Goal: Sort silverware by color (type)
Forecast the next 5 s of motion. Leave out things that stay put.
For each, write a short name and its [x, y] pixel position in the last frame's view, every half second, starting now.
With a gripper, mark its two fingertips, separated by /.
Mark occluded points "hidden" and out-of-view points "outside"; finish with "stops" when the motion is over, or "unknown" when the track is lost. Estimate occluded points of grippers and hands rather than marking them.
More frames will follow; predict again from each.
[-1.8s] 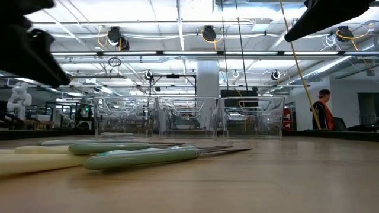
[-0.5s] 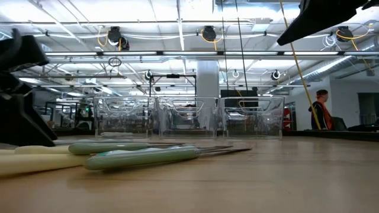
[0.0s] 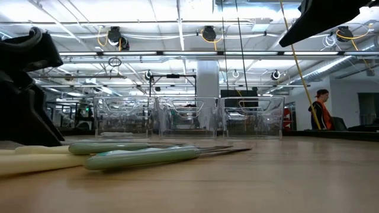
gray-handled knife: [98, 142] [98, 142] [99, 142] [102, 141] [105, 141] [107, 140] [118, 103] [135, 61] [145, 35] [145, 27] [144, 25]
robot's left gripper: [53, 150]/[46, 156] [55, 143]/[49, 147] [68, 147]/[67, 150] [71, 151]/[70, 154] [73, 149]/[73, 151] [77, 145]/[77, 147] [91, 105]/[91, 105] [110, 56]/[111, 55] [122, 40]/[123, 39] [123, 28]/[124, 27] [122, 30]/[124, 29]
robot's right gripper: [281, 44]/[281, 44] [281, 44]/[281, 44] [281, 44]/[281, 44] [281, 44]/[281, 44] [281, 44]/[281, 44] [281, 44]/[281, 44] [281, 44]/[280, 44] [281, 44]/[281, 44] [281, 44]/[281, 44] [281, 43]/[280, 44] [280, 60]/[280, 60]

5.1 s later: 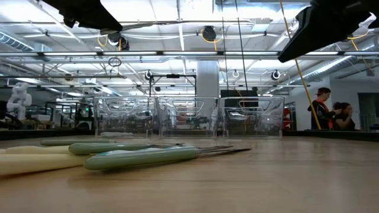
gray-handled knife: [143, 25] [139, 32] [125, 38] [118, 44] [112, 50] [110, 69] [112, 85] [117, 105] [117, 121] [117, 133] [117, 133]
robot's left gripper: [122, 30]/[124, 29] [121, 37]/[123, 36] [119, 41]/[120, 40] [119, 42]/[120, 41] [115, 54]/[116, 54] [110, 76]/[113, 76] [114, 88]/[116, 88] [116, 108]/[118, 109] [119, 107]/[122, 108] [121, 104]/[125, 105] [123, 77]/[126, 76]
robot's right gripper: [279, 59]/[279, 59] [258, 33]/[258, 33] [250, 30]/[250, 31] [250, 32]/[250, 32] [242, 62]/[241, 62] [247, 60]/[247, 60] [249, 60]/[249, 60] [242, 63]/[242, 63] [242, 64]/[242, 64] [246, 65]/[245, 65] [246, 65]/[245, 65]

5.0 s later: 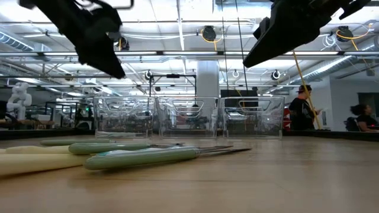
green-handled knife: [105, 143] [105, 143] [105, 143] [105, 143] [105, 143] [110, 142] [117, 141] [118, 139] [123, 128] [135, 111] [119, 132]
robot's left gripper: [123, 77]/[126, 76] [115, 70]/[115, 68] [109, 101]/[108, 102] [116, 119]/[111, 123] [118, 145]/[114, 151] [113, 152]/[111, 153] [115, 151]/[114, 152] [116, 147]/[115, 148] [121, 130]/[119, 131] [137, 108]/[136, 109] [141, 104]/[141, 104]
robot's right gripper: [246, 65]/[245, 65] [245, 64]/[245, 65] [244, 64]/[244, 64] [245, 65]/[245, 65] [245, 65]/[245, 65] [248, 65]/[248, 66] [249, 65]/[249, 66] [249, 65]/[248, 65] [249, 65]/[248, 65] [242, 63]/[242, 64] [210, 88]/[209, 83]

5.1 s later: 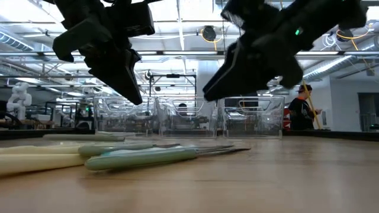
green-handled knife: [115, 138] [113, 142] [111, 143] [114, 143] [122, 143] [126, 143] [120, 143] [120, 143] [120, 143] [128, 143] [130, 142]
robot's left gripper: [141, 104]/[141, 104] [115, 118]/[112, 121] [117, 122]/[110, 129] [117, 142]/[110, 148] [123, 148]/[123, 149] [126, 140]/[126, 141] [107, 139]/[105, 141] [106, 120]/[99, 126] [79, 148]/[69, 157] [81, 154]/[78, 156] [81, 154]/[79, 156]
robot's right gripper: [206, 98]/[205, 93] [211, 102]/[205, 99] [211, 102]/[205, 99] [211, 102]/[205, 99] [210, 102]/[204, 98] [206, 102]/[202, 99] [209, 105]/[205, 103] [215, 112]/[209, 108] [214, 115]/[209, 110] [202, 134]/[202, 128] [199, 148]/[200, 139]

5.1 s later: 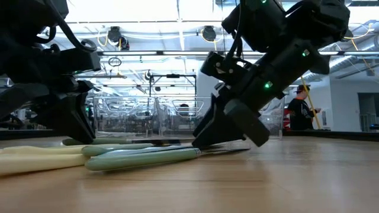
green-handled knife: [130, 142] [131, 141] [132, 141] [140, 139] [169, 107] [188, 54] [194, 48] [194, 47] [186, 40] [181, 34] [180, 31]
robot's left gripper: [81, 154]/[79, 156] [82, 154]/[80, 156] [82, 154]/[80, 156] [96, 137]/[92, 141] [119, 65]/[114, 66] [148, 9]/[143, 6] [155, 8]/[152, 4] [160, 30]/[157, 30] [165, 40]/[164, 40] [165, 42]/[164, 42] [164, 47]/[163, 47]
robot's right gripper: [196, 147]/[197, 137] [189, 138]/[190, 133] [194, 147]/[195, 144] [195, 139]/[195, 139] [223, 102]/[223, 102] [242, 59]/[242, 59] [254, 52]/[254, 52] [254, 51]/[254, 51] [246, 47]/[246, 47] [241, 41]/[241, 41] [240, 42]/[240, 42]

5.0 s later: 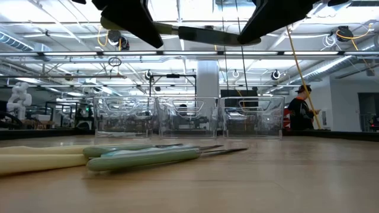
green-handled knife: [180, 31] [182, 7] hidden hidden hidden [189, 7] [189, 11] [189, 15] [188, 23] [182, 29] [179, 33]
robot's left gripper: [164, 47]/[163, 47] [166, 19]/[165, 18] outside outside outside [204, 5]/[206, 2] [201, 17]/[203, 15] [190, 30]/[192, 30] [184, 38]/[186, 38] [177, 43]/[179, 44] [174, 48]/[176, 49]
robot's right gripper: [240, 42]/[240, 42] [248, 31]/[247, 32] [269, 18]/[265, 19] [278, 28]/[274, 29] [290, 15]/[286, 16] outside/[258, 2] outside [202, 5]/[204, 12] [201, 7]/[205, 17] [206, 13]/[212, 23] [209, 16]/[215, 25]

